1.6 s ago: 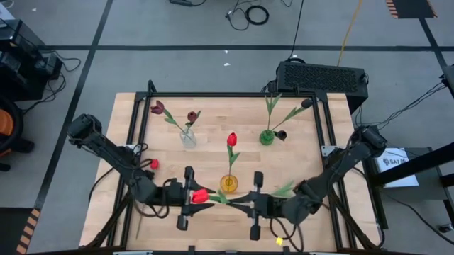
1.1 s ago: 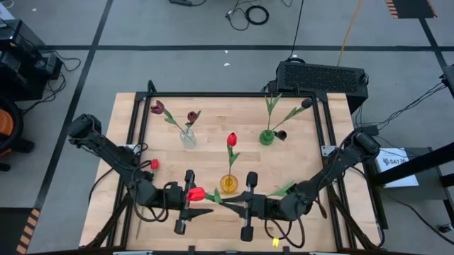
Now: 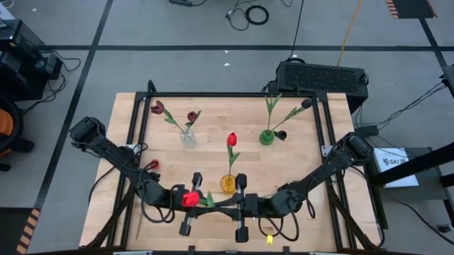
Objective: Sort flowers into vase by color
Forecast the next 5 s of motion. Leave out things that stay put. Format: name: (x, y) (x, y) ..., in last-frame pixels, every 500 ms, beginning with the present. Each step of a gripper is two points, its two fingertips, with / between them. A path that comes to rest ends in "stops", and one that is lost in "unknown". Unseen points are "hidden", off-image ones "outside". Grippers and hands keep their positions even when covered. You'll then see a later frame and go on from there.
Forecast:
red tulip with green stem: (206, 202) (209, 201) (212, 199) (214, 195) (218, 193) (224, 188) (235, 165) (255, 173) (248, 177) (245, 176) (241, 179)
robot's left gripper: (220, 207)/(219, 210) (216, 208)/(216, 208) (217, 203)/(217, 203) (218, 201)/(218, 201) (219, 199)/(218, 202) (216, 193)/(214, 205) (208, 188)/(207, 200) stops
robot's right gripper: (212, 205)/(212, 205) (216, 213)/(216, 203) (215, 209)/(215, 196) (214, 202)/(214, 196) (216, 198)/(216, 197) (226, 193)/(226, 193) (226, 169)/(226, 169) (252, 180)/(252, 179) (239, 181)/(239, 181) (239, 176)/(239, 176) (236, 176)/(236, 176)

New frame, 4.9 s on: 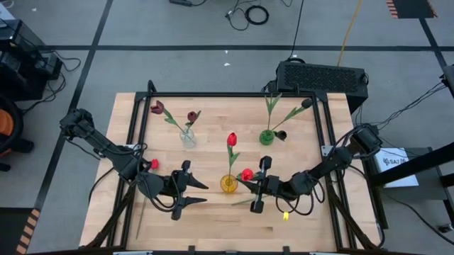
maroon tulip with green stem: (276, 193) (276, 193) (276, 193) (276, 193) (276, 193) (276, 193) (276, 192) (279, 201) (281, 221) (275, 229) (265, 225)
robot's left gripper: (208, 189)/(207, 200) (208, 189)/(207, 200) (208, 189)/(207, 200) (209, 189)/(207, 201) (213, 188)/(212, 199) (213, 189)/(212, 200) (213, 189)/(212, 200) (213, 189)/(212, 200) (219, 208)/(215, 220) (240, 227)/(238, 241) (247, 212)/(245, 228)
robot's right gripper: (237, 177)/(237, 177) (235, 176)/(236, 172) (247, 191)/(250, 179) (275, 202)/(277, 192) (295, 192)/(297, 185) (295, 189)/(296, 184) (293, 190)/(293, 189) (297, 201)/(297, 201) (311, 227)/(311, 227) (305, 235)/(305, 235) (292, 229)/(292, 229)

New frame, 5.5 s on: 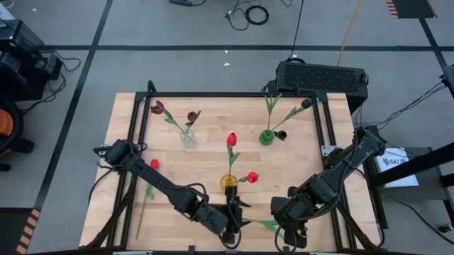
maroon tulip with green stem: (262, 223) (261, 222) (259, 223) (241, 238) (235, 246) (234, 246) (233, 245) (235, 240) (232, 236) (207, 226) (193, 226)
robot's left gripper: (251, 207)/(250, 222) (252, 213)/(252, 220) (250, 219)/(250, 219) (225, 230)/(224, 231) (216, 242)/(215, 242) (230, 251)/(229, 252) (226, 235)/(226, 236) (227, 233)/(227, 233) (228, 228)/(228, 230) (216, 217)/(216, 218) (208, 216)/(208, 218)
robot's right gripper: (290, 227)/(290, 227) (289, 226)/(289, 226) (283, 223)/(283, 220) (277, 208)/(278, 198) (249, 206)/(251, 197) (213, 215)/(214, 204) (212, 225)/(212, 214) (209, 221)/(208, 212) (209, 217)/(209, 217) (215, 211)/(215, 211) (215, 211)/(215, 211)

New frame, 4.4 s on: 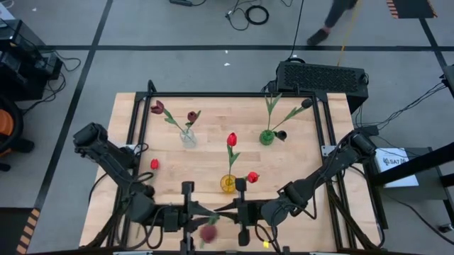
maroon tulip with green stem: (210, 226) (196, 226) (181, 225) (167, 225) (156, 175) (145, 124) (156, 110) (170, 111) (173, 116) (177, 121) (183, 131)
robot's left gripper: (219, 218)/(219, 219) (208, 217)/(208, 218) (199, 221)/(199, 223) (198, 219)/(198, 220) (184, 185)/(184, 186) (169, 126)/(169, 126) (171, 110)/(171, 111) (178, 110)/(178, 111) (181, 115)/(181, 116) (181, 116)/(184, 118) (182, 122)/(188, 130)
robot's right gripper: (215, 211)/(215, 211) (215, 211)/(215, 211) (214, 211)/(214, 211) (214, 211)/(214, 211) (222, 208)/(223, 197) (226, 213)/(227, 201) stops

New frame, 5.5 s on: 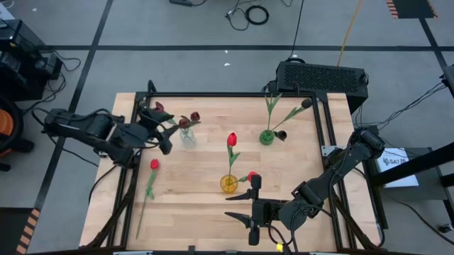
red tulip with green stem: (148, 194) (148, 194) (148, 194) (148, 194) (148, 194) (148, 194) (157, 194) (174, 192) (191, 190) (209, 187) (215, 182)
robot's left gripper: (175, 116)/(181, 125) (172, 148)/(172, 160) (166, 190)/(167, 202) (150, 188)/(156, 196) (141, 184)/(149, 190) (144, 190)/(148, 195) (154, 194)/(154, 195) (164, 195)/(165, 196) (180, 204)/(180, 204) (204, 189)/(204, 189) (219, 176)/(219, 177)
robot's right gripper: (225, 211)/(226, 199) (228, 215)/(228, 202) (252, 218)/(253, 205) (260, 219)/(262, 206) stops

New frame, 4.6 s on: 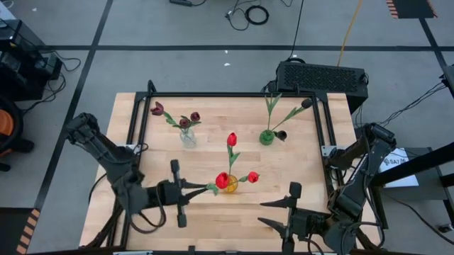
red tulip with green stem: (212, 187) (215, 181) (218, 176) (221, 172) (225, 171) (228, 170) (226, 170) (218, 176) (215, 180) stops
robot's left gripper: (209, 188)/(209, 188) (218, 176)/(218, 177) (212, 175)/(212, 176) (222, 174)/(222, 175) (225, 176)/(225, 176) (227, 173)/(227, 174) (227, 167)/(229, 172) (217, 170)/(222, 184) (200, 181)/(205, 198) (187, 174)/(187, 177) (181, 169)/(181, 170)
robot's right gripper: (258, 217)/(260, 204) (258, 217)/(260, 204) (258, 217)/(260, 204) (258, 217)/(260, 204) (258, 217)/(260, 204) (258, 217)/(260, 204) (258, 217)/(260, 204) (258, 217)/(260, 204) (258, 216)/(260, 204) (275, 197)/(275, 196) (282, 188)/(282, 188)

